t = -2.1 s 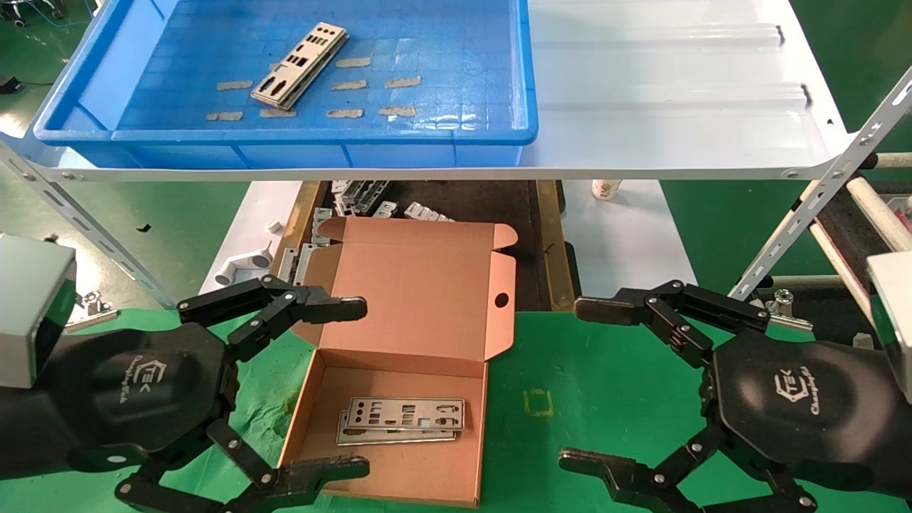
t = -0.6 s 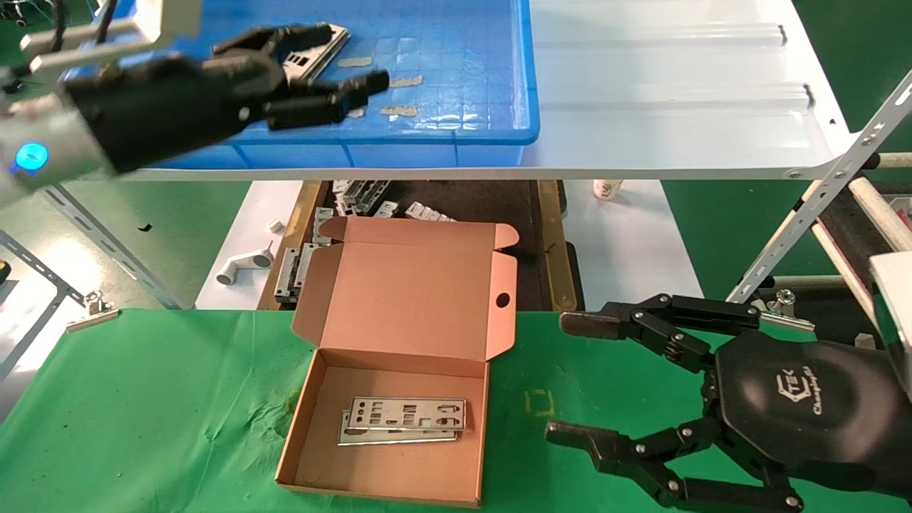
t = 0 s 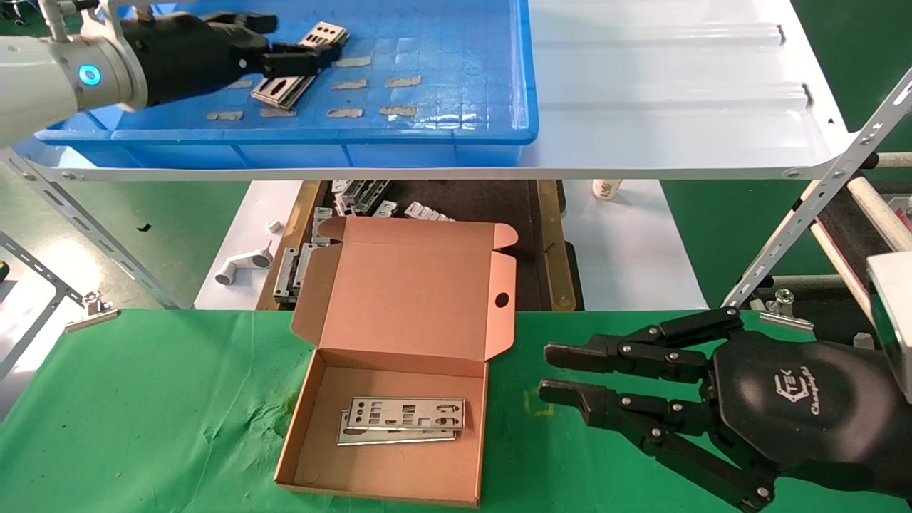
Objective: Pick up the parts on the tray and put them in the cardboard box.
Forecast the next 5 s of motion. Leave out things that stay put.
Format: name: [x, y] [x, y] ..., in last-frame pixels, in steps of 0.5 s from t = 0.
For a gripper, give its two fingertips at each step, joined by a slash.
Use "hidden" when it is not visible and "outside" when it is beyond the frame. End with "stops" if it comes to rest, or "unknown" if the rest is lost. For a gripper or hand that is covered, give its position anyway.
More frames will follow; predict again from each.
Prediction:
left gripper: [276, 23]/[341, 51] [264, 30]/[329, 54] [271, 38]/[335, 60] [280, 35]/[332, 52] [299, 40]/[328, 51] [301, 36]/[316, 44] [294, 34]/[313, 41] [285, 37]/[315, 46] [270, 42]/[321, 55] [272, 45]/[324, 57] [280, 48]/[316, 58]

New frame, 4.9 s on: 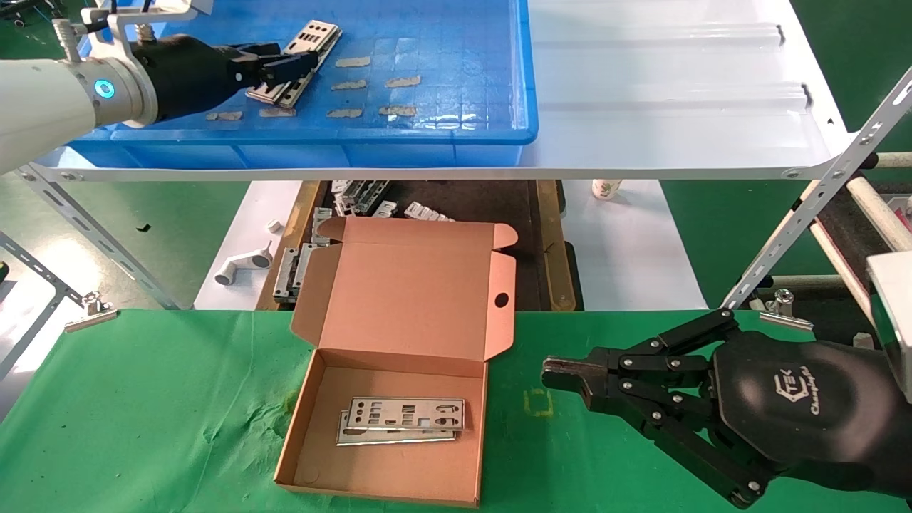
metal I/O shield plate: [292, 60] [292, 58] [289, 41] [310, 28] [349, 85] [365, 240] [391, 390] [401, 408] [403, 416] stops
left gripper: [279, 48]/[316, 58] [282, 47]/[314, 57] [278, 30]/[311, 40] [300, 11]/[329, 30] [337, 64]/[355, 105] [374, 216]/[376, 267] [401, 367]/[397, 413] [410, 387]/[409, 428] [411, 384]/[410, 433] [410, 362]/[411, 431] [412, 335]/[416, 426]

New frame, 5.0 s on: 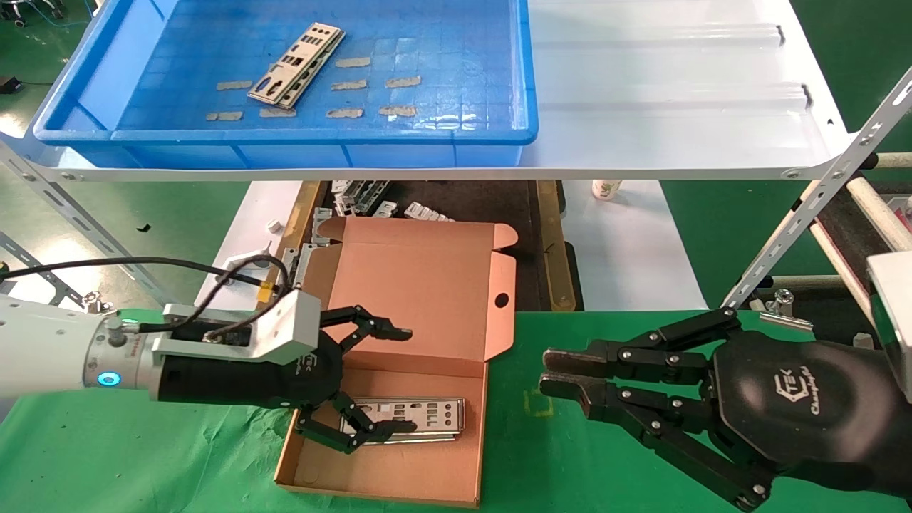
left gripper: [412, 335]/[416, 426] [405, 312]/[415, 413] [387, 299]/[399, 418] [366, 310]/[369, 473] [364, 310]/[365, 475] [365, 307]/[367, 468] stops
right gripper: [544, 359]/[540, 383] [554, 333]/[541, 417] [567, 314]/[553, 446] [575, 307]/[559, 457] stops

